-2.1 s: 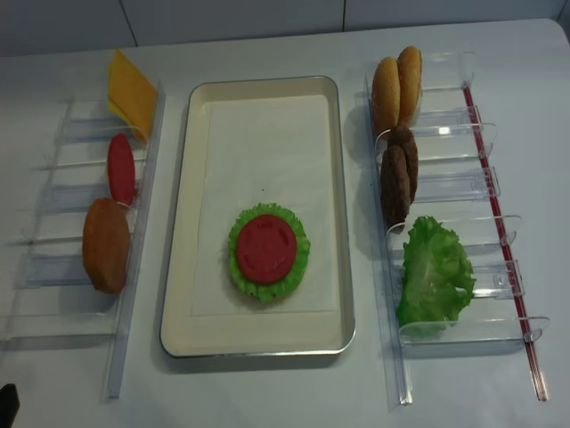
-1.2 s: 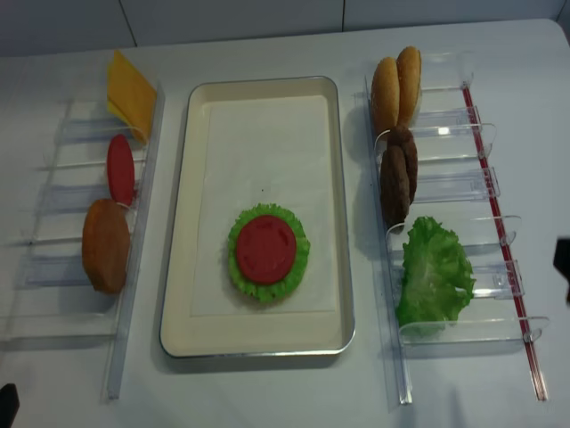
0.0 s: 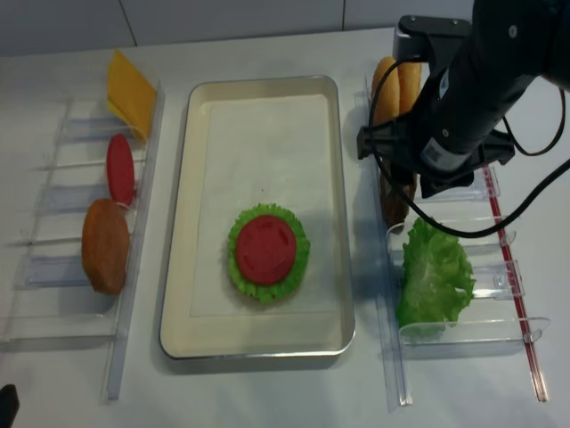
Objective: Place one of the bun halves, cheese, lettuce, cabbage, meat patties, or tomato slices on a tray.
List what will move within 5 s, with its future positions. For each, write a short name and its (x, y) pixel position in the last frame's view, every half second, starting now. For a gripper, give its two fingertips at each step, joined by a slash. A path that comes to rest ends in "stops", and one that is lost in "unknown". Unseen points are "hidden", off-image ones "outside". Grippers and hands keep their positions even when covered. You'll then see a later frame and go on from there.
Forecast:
brown meat patty: (395, 185) (395, 185) (394, 185) (392, 185) (395, 174) (369, 178) (313, 203) (257, 227) (251, 226) (252, 229) (258, 231)
robot's right gripper: (386, 188)/(421, 190) (379, 189)/(413, 191) (377, 193)/(406, 196) (384, 195)/(399, 196) (394, 185)/(409, 186) (393, 167)/(409, 169) (312, 178)/(327, 181) (222, 222)/(236, 225) (217, 219)/(230, 222) (217, 221)/(230, 224) (234, 228)/(247, 230)

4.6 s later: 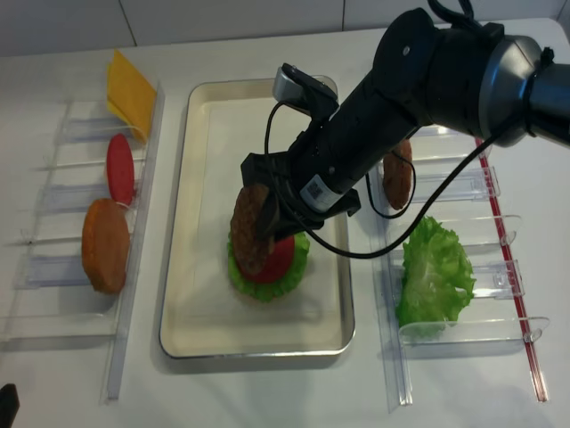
brown meat patty: (252, 229) (259, 231) (265, 234) (268, 237) stops
robot's right gripper: (218, 222)/(231, 225) (235, 227)/(248, 229) (236, 225)/(265, 227) (248, 232)/(278, 234) (249, 219)/(281, 220) (334, 163)/(372, 156) (414, 202)/(455, 193) outside outside outside outside

